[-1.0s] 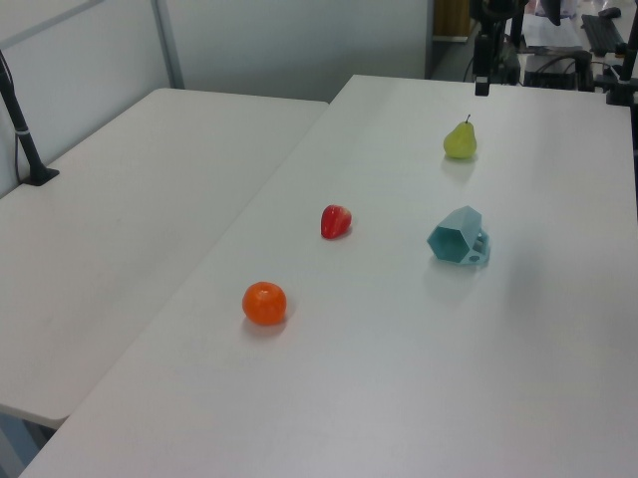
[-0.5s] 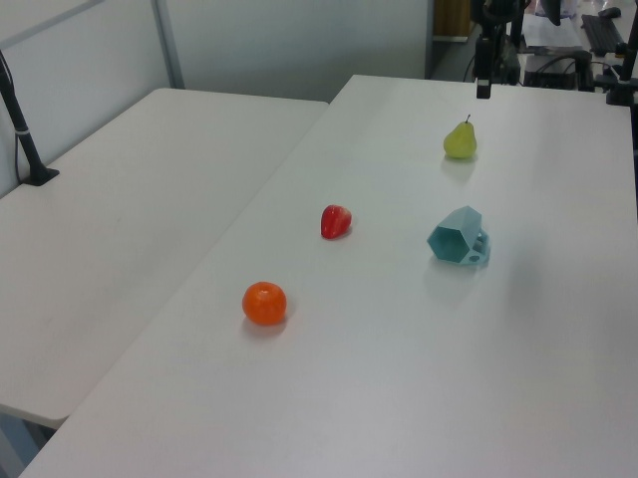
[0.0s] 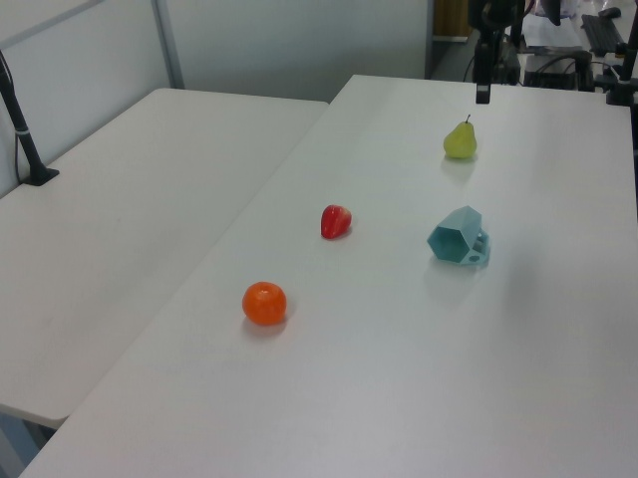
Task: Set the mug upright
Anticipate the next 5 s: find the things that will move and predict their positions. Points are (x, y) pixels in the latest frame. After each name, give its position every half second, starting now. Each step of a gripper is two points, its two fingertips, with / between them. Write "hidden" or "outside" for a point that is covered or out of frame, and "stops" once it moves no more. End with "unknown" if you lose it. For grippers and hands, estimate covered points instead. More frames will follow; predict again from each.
teal hexagonal mug: (459, 237) (459, 237) (459, 237) (459, 237) (461, 236) (460, 213) (449, 199) (429, 213) (418, 239) stops
robot gripper: (482, 103)/(484, 87) (465, 161)/(460, 151) (444, 218)/(439, 207) (445, 248)/(446, 229) (456, 246)/(456, 237) (455, 220)/(454, 213) (444, 189)/(444, 183) (427, 201)/(427, 195) (419, 226)/(418, 217) (431, 209)/(429, 193) (456, 137)/(456, 122)

